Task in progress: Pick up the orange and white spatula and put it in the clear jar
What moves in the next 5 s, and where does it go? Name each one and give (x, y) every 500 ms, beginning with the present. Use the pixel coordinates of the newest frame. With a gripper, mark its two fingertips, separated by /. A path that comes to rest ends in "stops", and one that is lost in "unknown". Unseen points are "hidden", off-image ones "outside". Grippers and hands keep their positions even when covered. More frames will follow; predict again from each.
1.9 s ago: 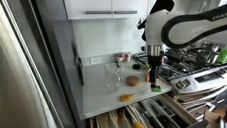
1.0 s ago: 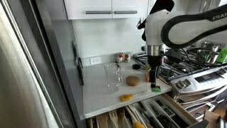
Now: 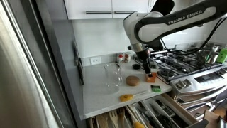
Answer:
gripper: (150, 68)/(151, 76) (150, 67)/(151, 75) (145, 72)/(147, 78) (142, 79)/(145, 84) (142, 80)/(146, 86) (140, 86)/(145, 92) (140, 90)/(146, 97) (141, 94)/(144, 97) (141, 93)/(142, 95) (139, 90)/(144, 96) (139, 90)/(146, 98)

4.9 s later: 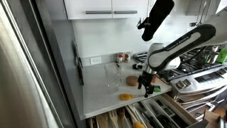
orange and white spatula: (133, 96) (133, 96) (134, 97) (137, 92) (141, 82) (138, 78) (130, 68) (126, 64) (120, 55) (115, 52) (115, 57)
gripper: (139, 90)/(146, 97) (141, 94)/(145, 99) (142, 95)/(143, 97) (144, 89)/(145, 91) (148, 77)/(150, 78) (146, 71)/(148, 72) (136, 57)/(138, 58) (134, 55)/(136, 56) (127, 45)/(129, 46) (119, 40)/(121, 41) (119, 43)/(121, 44)

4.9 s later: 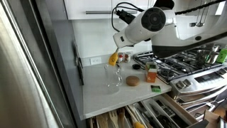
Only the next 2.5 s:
orange and white spatula: (115, 54) (116, 73) (115, 78) stops
gripper: (119, 43)/(121, 43) (117, 48)/(121, 49) (115, 37)/(126, 42) (126, 32)/(138, 39) (134, 35)/(146, 42) (139, 44)/(150, 50)

